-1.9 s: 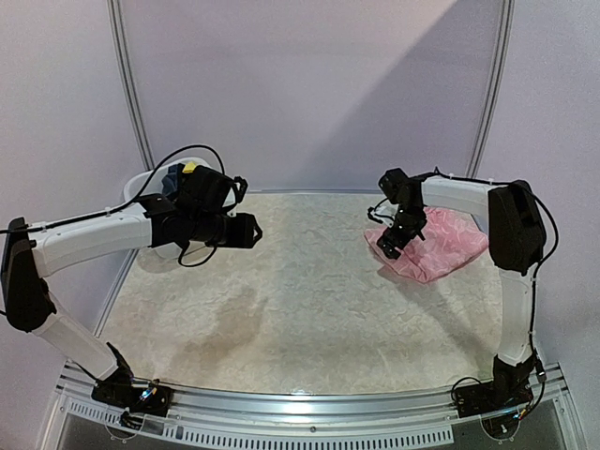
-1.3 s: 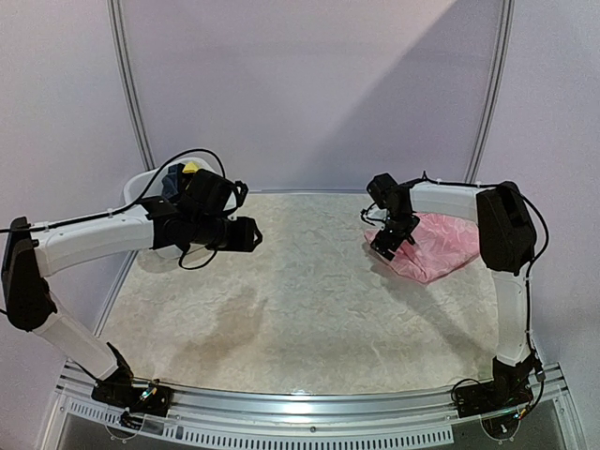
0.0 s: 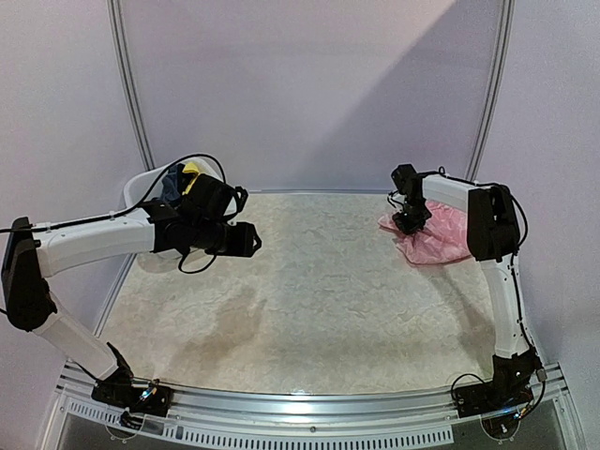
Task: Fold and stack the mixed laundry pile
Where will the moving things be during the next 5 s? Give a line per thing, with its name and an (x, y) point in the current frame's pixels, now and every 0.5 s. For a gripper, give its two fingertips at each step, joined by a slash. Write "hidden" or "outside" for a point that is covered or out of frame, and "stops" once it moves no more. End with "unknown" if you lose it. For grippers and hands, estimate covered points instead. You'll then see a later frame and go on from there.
robot's left gripper: (245, 244)/(261, 244) (246, 247)/(262, 248) (247, 248)/(263, 249) (250, 251)/(266, 252) (251, 250)/(267, 251) (249, 249)/(265, 250) (249, 250)/(265, 251) (240, 240)/(261, 243) (193, 173)/(222, 175) (157, 170)/(178, 167) (163, 172)/(179, 169)
robot's right gripper: (410, 231)/(413, 229) (412, 222)/(415, 220) (409, 217)/(416, 212) (412, 193)/(431, 177) (452, 240)/(456, 218) (449, 247)/(449, 225) (447, 238)/(448, 218) (450, 242)/(456, 212) (438, 200)/(461, 184) (427, 191)/(445, 187) (427, 194)/(441, 191)

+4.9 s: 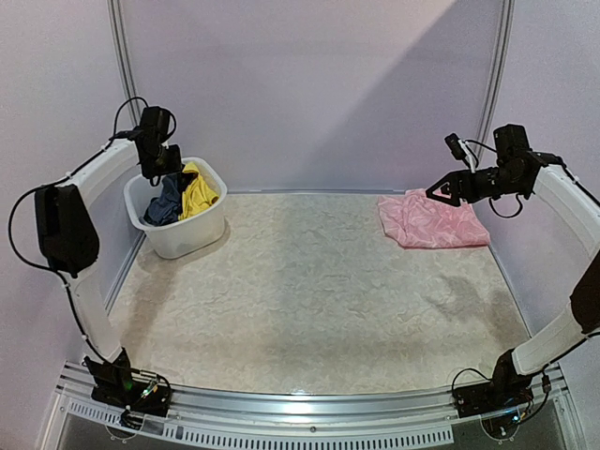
navy printed tank top: (167, 200) (167, 201) (165, 194) (169, 170) (185, 130) (233, 169) (267, 229) (281, 278) (282, 278) (293, 273) (320, 270)
robot's left gripper: (159, 170)/(176, 167) (169, 179)/(183, 177) (175, 178)/(175, 178) (145, 86)/(145, 86) (178, 36)/(178, 36) (214, 8)/(214, 7) (263, 173)/(275, 166) (259, 222)/(275, 220) (287, 247)/(302, 246) (295, 247)/(295, 247) (267, 195)/(272, 194)
robot's right gripper: (427, 193)/(442, 190) (426, 196)/(440, 194) (424, 200)/(438, 199) (423, 198)/(436, 198) (423, 197)/(434, 196) (419, 195)/(424, 194) (399, 223)/(402, 218) (341, 289)/(347, 285) (312, 286)/(316, 284) (356, 254)/(356, 254) (434, 212)/(435, 211)

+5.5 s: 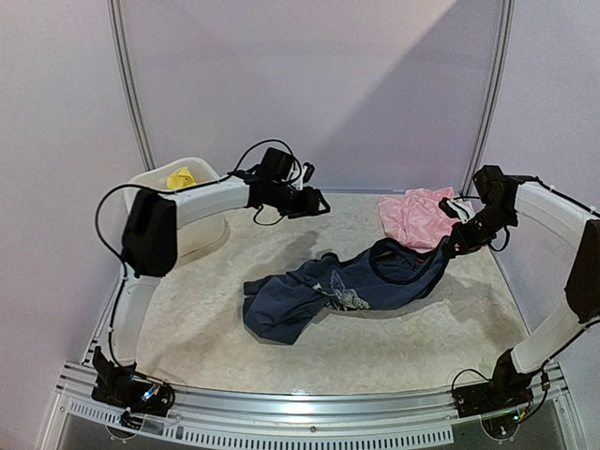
navy printed tank top: (343, 288) (343, 288) (343, 289) (343, 289) (349, 231) (363, 203) (380, 184) (396, 165) (404, 216) (447, 203) (439, 217)
robot's left gripper: (315, 212)/(329, 210) (351, 241)/(367, 240) (367, 246)/(379, 244) (375, 248)/(375, 248) (332, 148)/(332, 148) (289, 71)/(289, 71) (302, 29)/(302, 29) (300, 11)/(300, 11) (348, 117)/(348, 117) (414, 115)/(414, 115) (435, 104)/(435, 104)
robot's right gripper: (447, 253)/(448, 253) (442, 264)/(444, 264) (441, 264)/(442, 264) (441, 264)/(442, 264) (445, 188)/(446, 188) (448, 117)/(449, 117) (494, 43)/(495, 43) (492, 31)/(493, 31) (482, 114)/(483, 114) (523, 79)/(525, 79) (510, 33)/(511, 33)

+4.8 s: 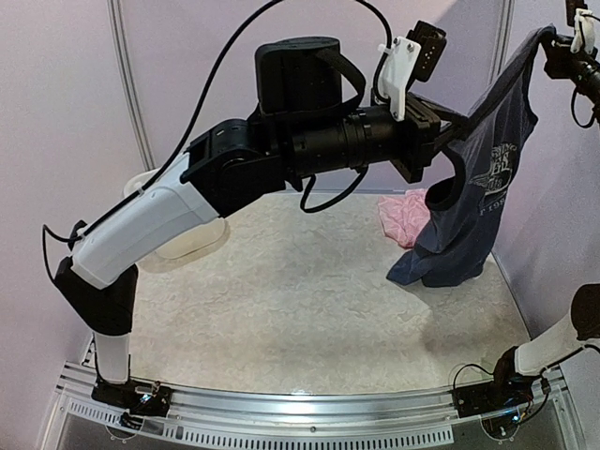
navy printed tank top: (474, 192) (386, 255) (311, 309) (300, 319) (300, 319) (300, 319) (300, 319) (300, 319) (300, 318) (305, 310) (311, 299)
robot's left gripper: (465, 121)/(465, 121) (321, 147)/(321, 147) (170, 244)/(183, 239) (188, 183)/(218, 186) (275, 216)/(296, 220) (272, 240)/(292, 244) (281, 248)/(293, 251) (288, 250)/(295, 251) (293, 249)/(293, 249) (291, 246)/(291, 246) (291, 243)/(291, 243)
robot's right gripper: (540, 36)/(542, 36) (399, 106)/(400, 105) (261, 221)/(268, 203) (363, 191)/(374, 182) (438, 233)/(450, 230) (440, 252)/(451, 249) (437, 255)/(449, 253) (437, 256)/(448, 254) (436, 261)/(448, 259) (436, 280)/(445, 280) (439, 276)/(439, 276)

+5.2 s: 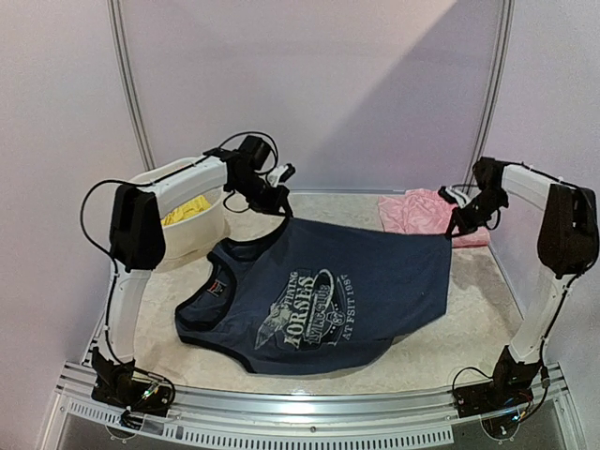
navy printed tank top: (314, 294) (338, 238) (342, 202) (347, 244) (359, 278) (345, 307) (340, 299) stops
robot's left gripper: (290, 214)/(290, 214) (280, 150)/(280, 150) (261, 112)/(261, 112) (240, 109)/(240, 109) (258, 114)/(258, 114) (290, 211)/(290, 211) (282, 217)/(282, 217) (280, 210)/(289, 213) (226, 215)/(245, 220) (193, 297)/(213, 301) (190, 311)/(212, 309)
robot's right gripper: (447, 236)/(448, 236) (469, 171)/(470, 171) (499, 143)/(500, 143) (545, 132)/(545, 131) (519, 146)/(520, 145) (450, 210)/(451, 210) (435, 215)/(435, 215) (429, 211)/(435, 210) (443, 235)/(454, 231) (438, 312)/(442, 302) (440, 323)/(442, 312)

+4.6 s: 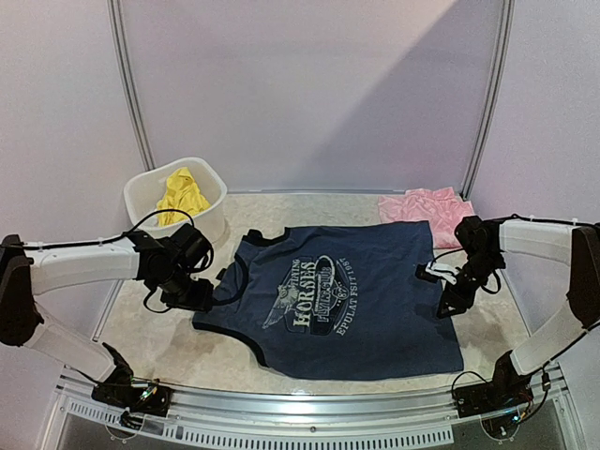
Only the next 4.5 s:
robot's left gripper: (191, 305)/(212, 308) (197, 310)/(217, 307) (198, 293)/(207, 292) (174, 273)/(196, 271) (205, 271)/(217, 268) (232, 273)/(236, 272) (203, 241)/(213, 243) (185, 254)/(202, 259) (198, 284)/(214, 288) (200, 311)/(215, 315)
robot's right gripper: (438, 316)/(442, 306) (440, 323)/(442, 313) (439, 322)/(442, 313) (431, 297)/(434, 288) (422, 295)/(424, 288) (422, 299)/(424, 292) (422, 300)/(423, 295) (423, 301)/(425, 295) (427, 289)/(430, 278) (433, 336)/(433, 326)

